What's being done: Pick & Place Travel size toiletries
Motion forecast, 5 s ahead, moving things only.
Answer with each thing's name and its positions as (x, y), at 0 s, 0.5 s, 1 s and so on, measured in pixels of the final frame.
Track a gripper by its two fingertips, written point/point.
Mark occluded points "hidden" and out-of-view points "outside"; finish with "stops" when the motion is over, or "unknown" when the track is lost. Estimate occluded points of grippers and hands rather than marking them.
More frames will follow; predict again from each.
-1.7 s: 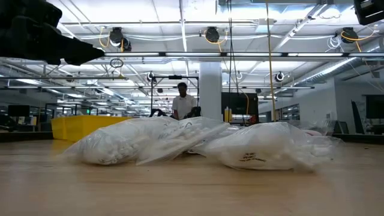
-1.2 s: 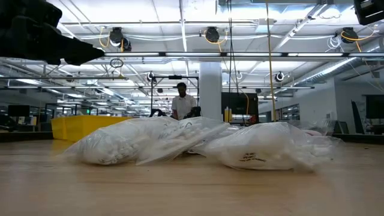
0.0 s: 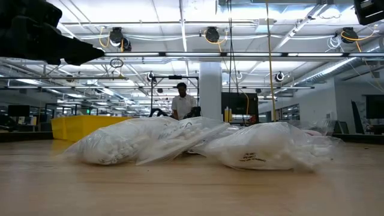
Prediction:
red wrapped toothbrush: (291, 133) (291, 133) (291, 133) (291, 133) (286, 129) (281, 126) (272, 104) (246, 5) hidden (194, 18) (188, 18)
robot's left gripper: (105, 55)/(94, 50) (105, 55)/(94, 50) (105, 55)/(94, 50) (105, 55)/(94, 50) (105, 55)/(94, 50) (105, 55)/(94, 50) (105, 55)/(94, 50) (105, 55)/(94, 50) (106, 46)/(96, 32) (120, 39)/(113, 25) (172, 24)/(174, 14)
robot's right gripper: outside outside outside/(313, 19) (272, 35)/(264, 54) (291, 125)/(283, 126) (301, 139)/(296, 138) (301, 112)/(299, 113) (250, 14)/(249, 16) (212, 21)/(212, 22) (201, 32)/(201, 33) (194, 32)/(194, 33)

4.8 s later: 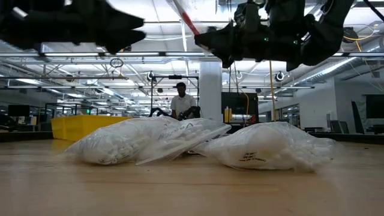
red wrapped toothbrush: (188, 21) (188, 14) (171, 21) (149, 31) (127, 41) (103, 64) (78, 90) hidden hidden hidden hidden
robot's left gripper: (152, 33)/(151, 21) (195, 17)/(198, 5) (201, 9)/(201, 5) (189, 17)/(189, 16) (138, 34)/(138, 34) (88, 78)/(88, 78) (76, 91)/(79, 90) (74, 88)/(90, 86) (99, 72)/(111, 63) (128, 72)/(135, 63) (135, 81)/(144, 72)
robot's right gripper: (194, 36)/(194, 37) (195, 28)/(195, 29) (195, 30)/(194, 31) (195, 45)/(195, 52) (205, 37)/(203, 49) (205, 38)/(203, 49) (204, 41)/(203, 50) (204, 41)/(203, 50) (209, 57)/(207, 65) (285, 107)/(265, 111) (306, 141)/(279, 137)

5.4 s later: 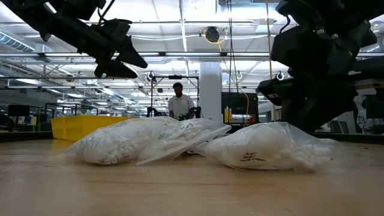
blue wrapped toothbrush: hidden hidden (195, 32) (191, 29) (192, 25) (192, 19) (193, 13) (191, 20) (161, 43) (124, 70) (88, 97)
robot's left gripper: (139, 76)/(148, 67) (139, 76)/(148, 66) (152, 72)/(158, 63) (180, 35)/(179, 27) (189, 27)/(186, 16) (197, 38)/(197, 28) (208, 35)/(210, 28) (206, 32)/(206, 32) (166, 42)/(166, 42) (108, 81)/(108, 81) (95, 96)/(95, 96)
robot's right gripper: (289, 138)/(282, 137) (265, 105)/(265, 105) (208, 37)/(208, 37) (194, 23)/(194, 23) (194, 16)/(194, 16) outside outside (198, 19)/(196, 24) (219, 34)/(218, 42) stops

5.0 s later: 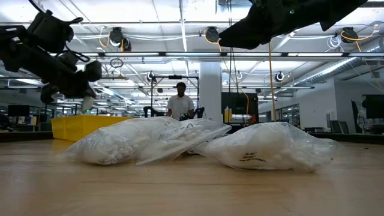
blue wrapped toothbrush: (88, 97) (78, 103) hidden hidden hidden hidden hidden hidden hidden hidden hidden
teal wrapped toothbrush: hidden hidden hidden hidden hidden hidden hidden (247, 9) (225, 10) (214, 12) (213, 13)
robot's left gripper: (95, 96)/(95, 96) (80, 104)/(96, 100) (72, 111)/(92, 108) (106, 88)/(118, 79) (121, 62)/(126, 52) (132, 54)/(138, 45) (140, 52)/(147, 45) (142, 50)/(147, 42) (183, 21)/(185, 9) outside outside
robot's right gripper: (219, 34)/(218, 41) (219, 35)/(218, 42) (219, 35)/(218, 42) (228, 47)/(224, 52) (296, 107)/(272, 110) (310, 169)/(291, 163) (302, 124)/(300, 125) (258, 21)/(258, 21) (212, 1)/(212, 1) (208, 14)/(208, 14) (208, 14)/(208, 14)

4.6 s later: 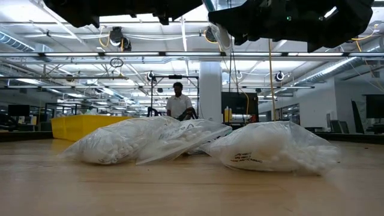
teal wrapped toothbrush: (213, 13) (213, 13) (195, 26) (155, 44) (106, 70) (79, 95) (75, 104) (80, 108) hidden hidden hidden
robot's left gripper: outside outside (201, 4)/(202, 3) (162, 38)/(162, 38) (98, 63)/(99, 63) (78, 89)/(79, 89) (74, 97)/(82, 96) (62, 93)/(84, 90) (91, 79)/(107, 71) (123, 63)/(133, 51) (128, 73)/(139, 63)
robot's right gripper: (208, 13)/(208, 13) (208, 15)/(208, 15) (207, 29)/(207, 38) (220, 24)/(218, 38) (221, 26)/(219, 39) (221, 26)/(219, 39) (221, 26)/(219, 40) (221, 29)/(220, 42) (229, 52)/(225, 60) (270, 128)/(256, 126) (279, 154)/(268, 151)

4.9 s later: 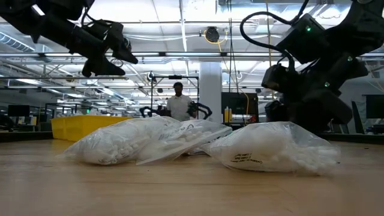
green wrapped toothbrush: hidden (264, 121) (242, 63) (227, 24) (224, 24) (222, 24) (197, 33) (157, 49) (115, 70) (84, 102) (81, 107)
robot's left gripper: (127, 73)/(139, 63) (127, 73)/(139, 63) (149, 64)/(156, 49) (189, 50)/(193, 34) (228, 25)/(232, 11) (229, 25)/(233, 15) (229, 24)/(230, 23) (192, 45)/(192, 45) (116, 76)/(116, 76) (86, 105)/(88, 105) (81, 108)/(89, 108)
robot's right gripper: (278, 154)/(265, 150) (278, 151)/(277, 151) (241, 54)/(241, 55) (219, 37)/(219, 37) (218, 37)/(218, 38) (219, 32)/(219, 33) (219, 35)/(219, 36) (221, 47)/(219, 56) stops

